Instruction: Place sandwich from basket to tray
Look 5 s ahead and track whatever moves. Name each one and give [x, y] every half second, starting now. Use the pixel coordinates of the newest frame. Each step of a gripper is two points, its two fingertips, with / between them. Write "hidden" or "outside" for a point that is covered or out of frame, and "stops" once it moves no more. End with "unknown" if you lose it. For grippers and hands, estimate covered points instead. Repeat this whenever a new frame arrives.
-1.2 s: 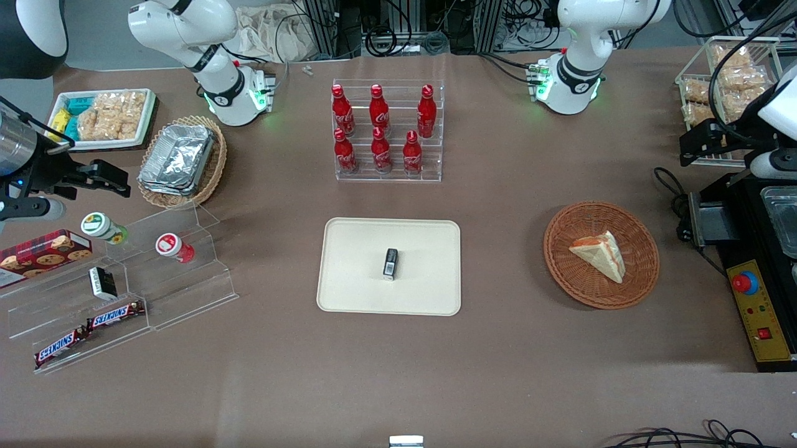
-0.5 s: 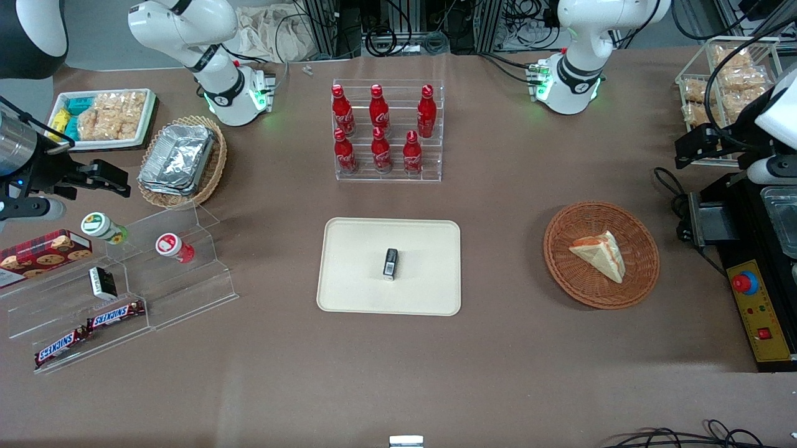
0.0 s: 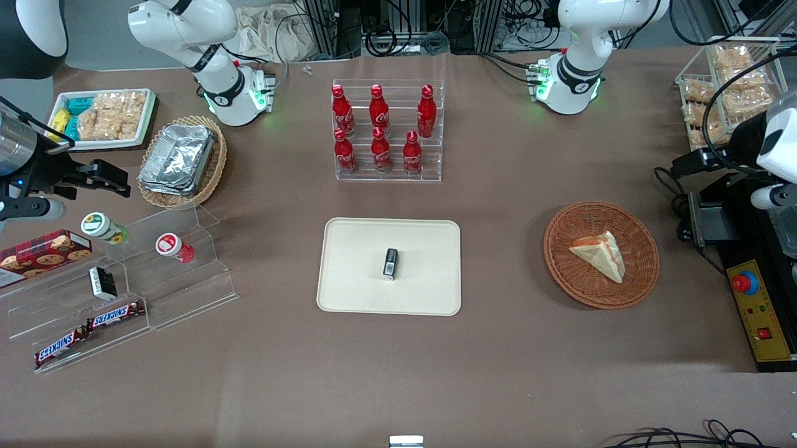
triangular sandwich: [600, 255] [600, 255] [600, 255] [600, 255] [600, 255] [600, 255] [601, 255] [605, 255] [596, 255] [553, 253] [505, 249]
gripper: [675, 182]/[723, 172] [657, 207]/[696, 192] [644, 226]/[676, 207] [623, 239]/[648, 217] [600, 258]/[622, 236] [591, 260]/[612, 237] [593, 259]/[603, 248] [603, 259]/[609, 253] [593, 252]/[599, 248] [546, 245]/[553, 242] [496, 228]/[503, 228]

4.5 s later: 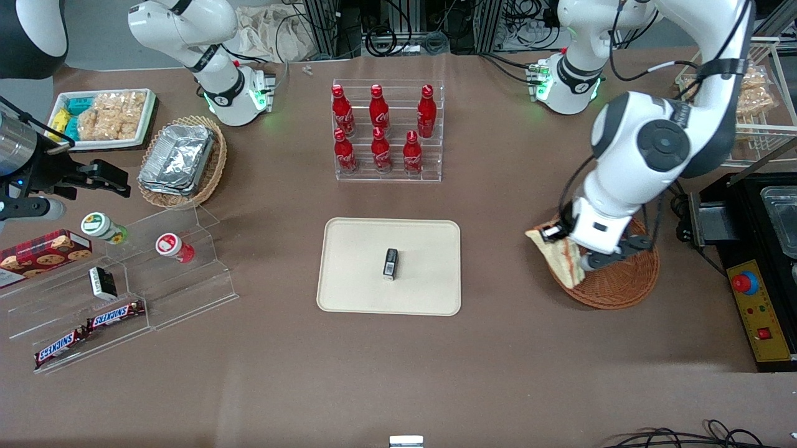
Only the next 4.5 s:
triangular sandwich: [558, 254] [509, 250] [473, 251] [449, 257] [444, 261] stops
gripper: [552, 247]/[559, 244] [501, 229]/[508, 229] [461, 226]/[468, 227] [441, 236]/[448, 237] [438, 253]/[444, 254] [428, 257]/[449, 260] [425, 263]/[463, 263] [467, 260]/[510, 252] [554, 236]/[602, 227] [649, 196]/[700, 192]

